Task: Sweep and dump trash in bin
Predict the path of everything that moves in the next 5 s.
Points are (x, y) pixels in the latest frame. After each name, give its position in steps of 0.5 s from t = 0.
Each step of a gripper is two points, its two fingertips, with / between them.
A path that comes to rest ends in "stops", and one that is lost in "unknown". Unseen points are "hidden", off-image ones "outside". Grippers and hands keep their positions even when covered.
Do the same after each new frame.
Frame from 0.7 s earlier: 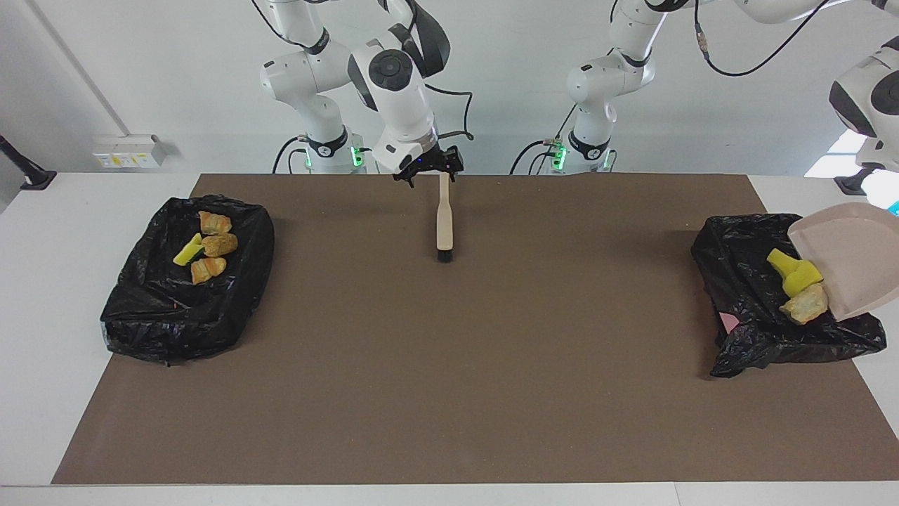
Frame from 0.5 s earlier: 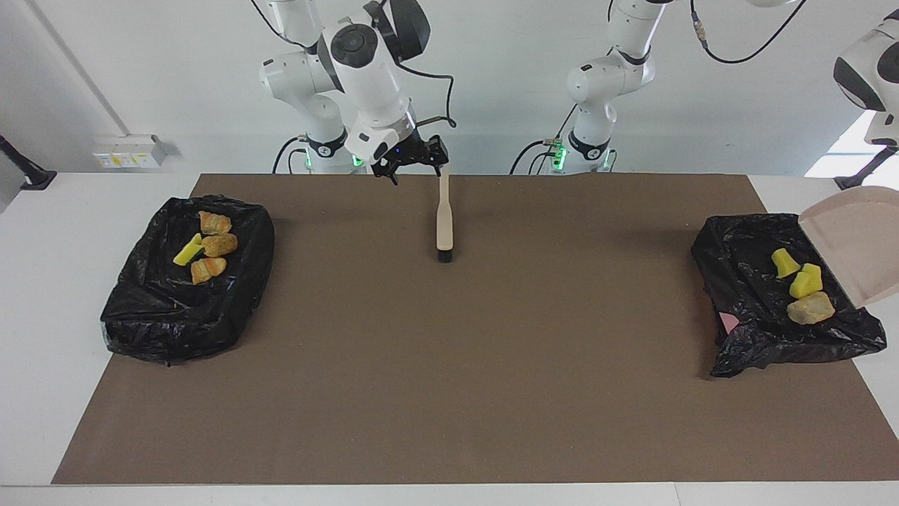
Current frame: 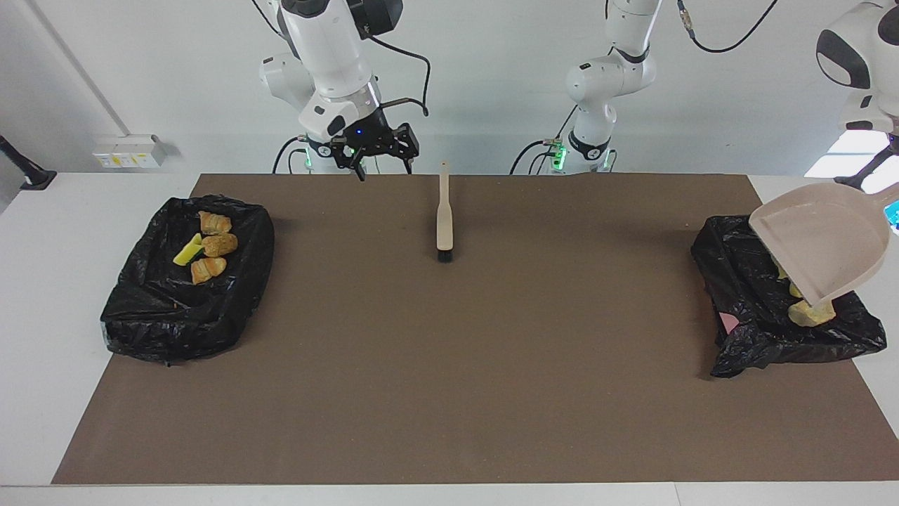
beige dustpan: (829, 238) (765, 263) (692, 282) (622, 286) (549, 307) (488, 336) (469, 346) stops
robot's left gripper: outside (836, 198)/(852, 206) (726, 207)/(743, 213) (629, 208)/(645, 212) (559, 231)/(574, 234) (491, 270)/(504, 273) (468, 279)/(481, 281) (459, 278)/(491, 280) (484, 279)/(525, 280) (554, 279)/(598, 278) (631, 251)/(679, 253)
robot's right gripper: (366, 178)/(409, 171) (269, 184)/(315, 185) (187, 177)/(237, 182) (185, 169)/(235, 174) stops

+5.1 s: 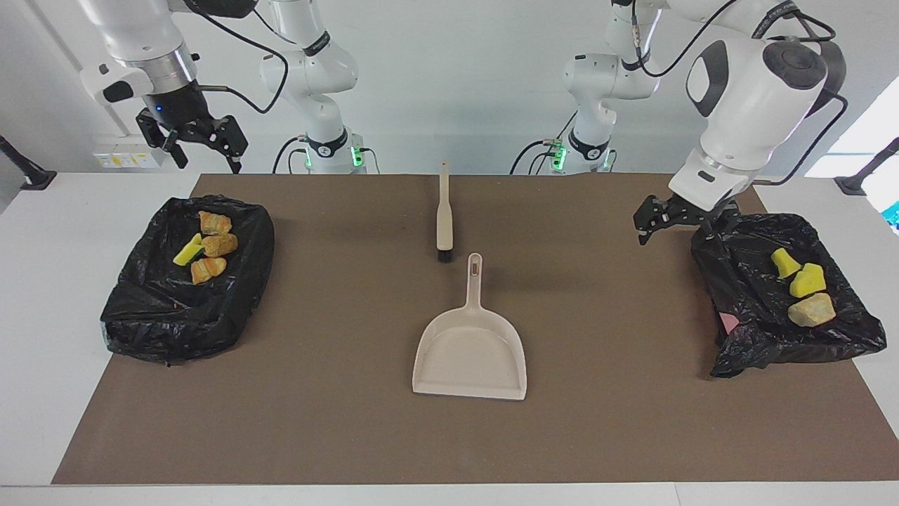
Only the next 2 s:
robot's left gripper: (644, 241)/(693, 244) (685, 196)/(734, 200) (683, 176)/(732, 180) stops

